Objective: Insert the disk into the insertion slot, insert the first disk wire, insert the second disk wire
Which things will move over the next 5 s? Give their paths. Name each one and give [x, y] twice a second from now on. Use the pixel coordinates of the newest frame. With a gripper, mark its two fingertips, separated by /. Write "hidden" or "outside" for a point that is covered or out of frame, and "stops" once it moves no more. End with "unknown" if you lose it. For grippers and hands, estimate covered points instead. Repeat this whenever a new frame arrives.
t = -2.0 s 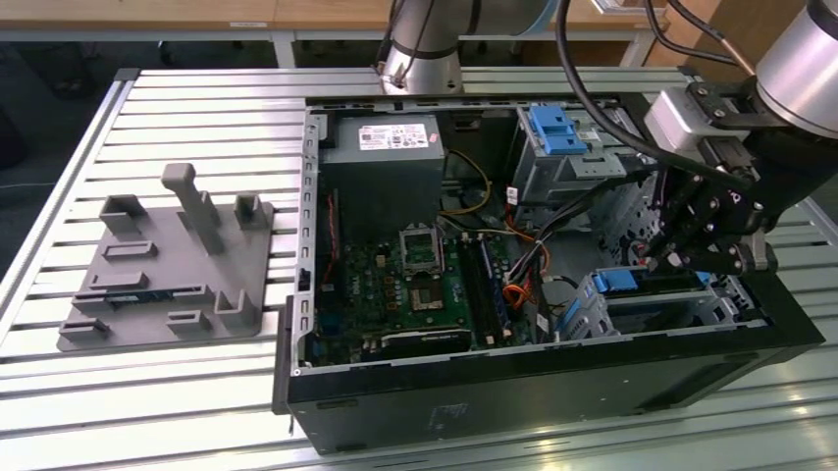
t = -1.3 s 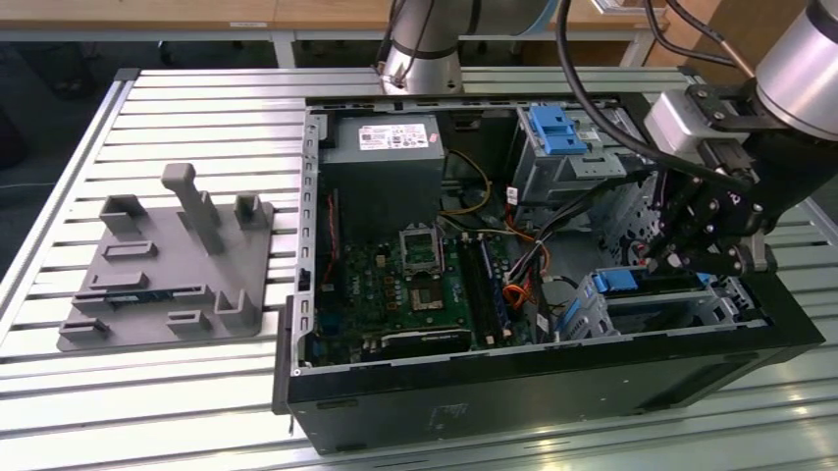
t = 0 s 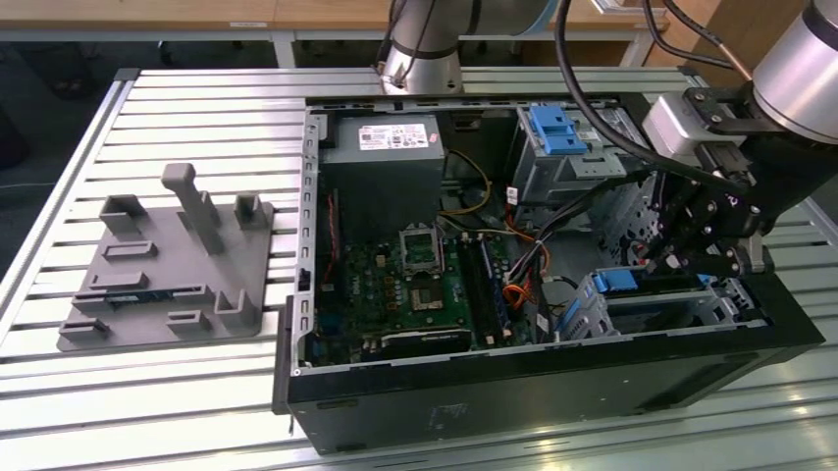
black robot gripper: [642, 262]/[652, 270] [642, 262]/[652, 270] [641, 262]/[651, 270] [639, 263]/[649, 271] [638, 264]/[649, 272] [638, 265]/[648, 273] [637, 266]/[648, 274] [636, 268]/[647, 276] [640, 274]/[651, 282] [648, 270]/[658, 279] [659, 260]/[669, 270]

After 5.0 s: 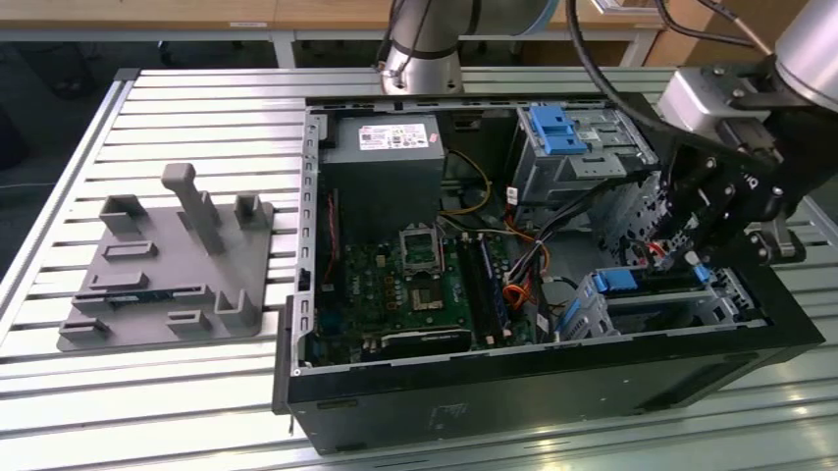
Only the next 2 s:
black robot gripper: [659, 260]/[669, 270] [672, 235]/[683, 245] [679, 217]/[691, 228] [684, 211]/[696, 220] [689, 204]/[700, 213]

